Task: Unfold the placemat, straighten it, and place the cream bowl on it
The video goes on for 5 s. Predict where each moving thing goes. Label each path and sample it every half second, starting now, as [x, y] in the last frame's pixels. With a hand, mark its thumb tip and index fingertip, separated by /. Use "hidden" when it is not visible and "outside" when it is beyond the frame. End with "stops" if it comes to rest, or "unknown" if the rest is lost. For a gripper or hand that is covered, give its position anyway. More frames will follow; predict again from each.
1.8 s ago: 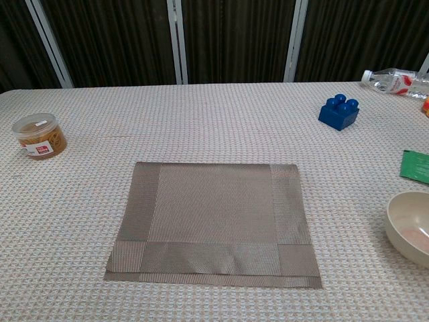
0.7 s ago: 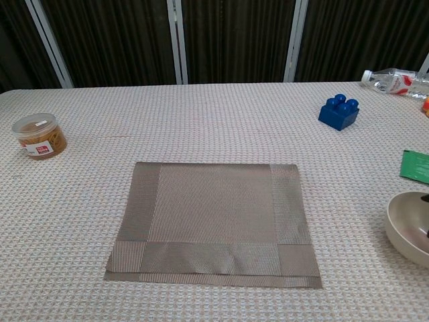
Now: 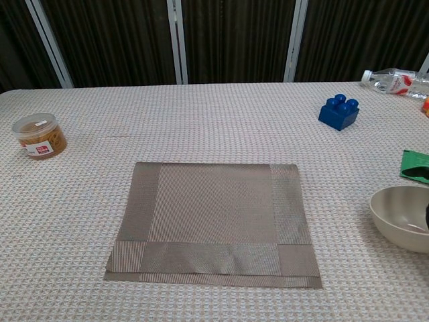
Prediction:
cream bowl: [410, 219] [411, 142] [416, 138] [420, 136] stops
left robot hand: outside outside outside outside outside [27, 203]/[42, 160] [74, 266]/[89, 242] [97, 266]/[108, 250] [106, 268]/[116, 255] [111, 266]/[118, 258] [118, 259]/[120, 254]

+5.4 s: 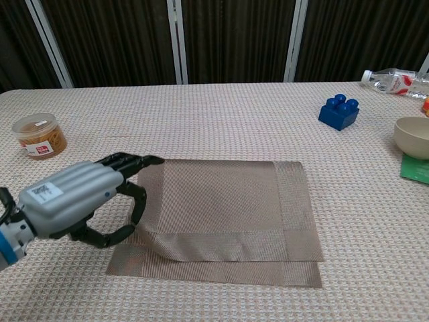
brown woven placemat: [217, 221] [214, 211] [217, 181] [214, 195] [214, 198] [214, 197] [214, 197] [214, 197] [214, 197] [214, 197] [212, 193]
left robot hand: [133, 229]/[134, 223] [158, 112]/[158, 107] [143, 96]/[144, 92] [126, 101]/[118, 69] [77, 99]/[73, 37] outside outside outside outside outside outside
right robot hand: outside outside outside outside outside [428, 215]/[391, 144] [389, 253]/[327, 182] [340, 282]/[270, 221] [310, 285]/[259, 239] [310, 285]/[263, 244] [306, 272]/[265, 238]

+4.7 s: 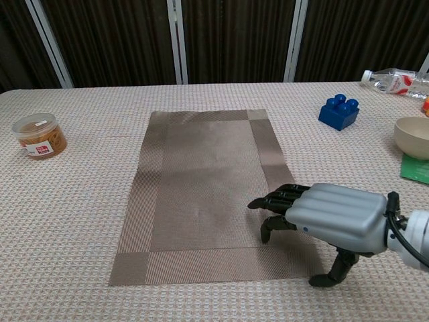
brown woven placemat: [214, 197] [211, 191] [211, 190] [212, 188] [213, 189] [228, 205] [278, 220] [318, 219] [316, 210] [310, 209] [310, 209]
right robot hand: [311, 282]/[265, 241] [302, 266]/[265, 235] [300, 259]/[267, 236] [296, 247]/[279, 236] [297, 244]/[291, 240] [323, 253]/[319, 249] [386, 242]/[384, 236] [426, 210]/[423, 201] [414, 168]/[387, 152] [422, 171]/[349, 120] outside

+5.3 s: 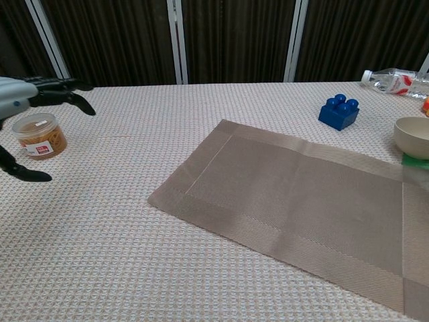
brown woven placemat: [310, 209] [310, 209] [310, 209] [311, 209] [313, 210] [311, 211] [298, 216] [271, 228] [246, 239] [228, 244] [217, 246]
left robot hand: [50, 178]/[94, 113] [120, 180]/[156, 135] [146, 190]/[179, 151] [157, 193]/[193, 161] [162, 197]/[194, 171] [167, 195]/[181, 182] [156, 205]/[162, 199] [122, 239]/[128, 234] [93, 274]/[98, 268] [72, 287]/[78, 281] [39, 308]/[83, 271]

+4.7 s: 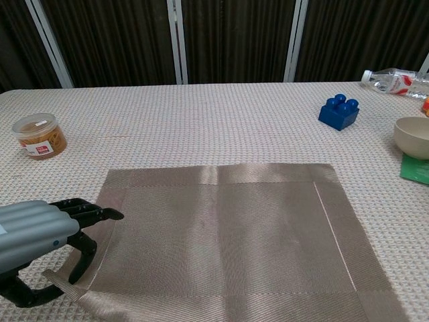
cream bowl: [420, 138] [420, 138] [420, 138] [420, 138] [420, 138] [420, 138] [420, 138] [408, 138] [373, 115] [287, 125] [208, 189]
brown woven placemat: [223, 245] [214, 246] stops
left robot hand: [64, 288]/[72, 282] [21, 321]/[91, 264] [3, 250]/[74, 152] outside outside outside outside outside outside outside outside
right robot hand: outside outside outside outside outside outside [428, 151]/[423, 138] [424, 141]/[421, 135] [402, 108]/[397, 103] [323, 113]/[316, 106] [240, 182]/[233, 178]

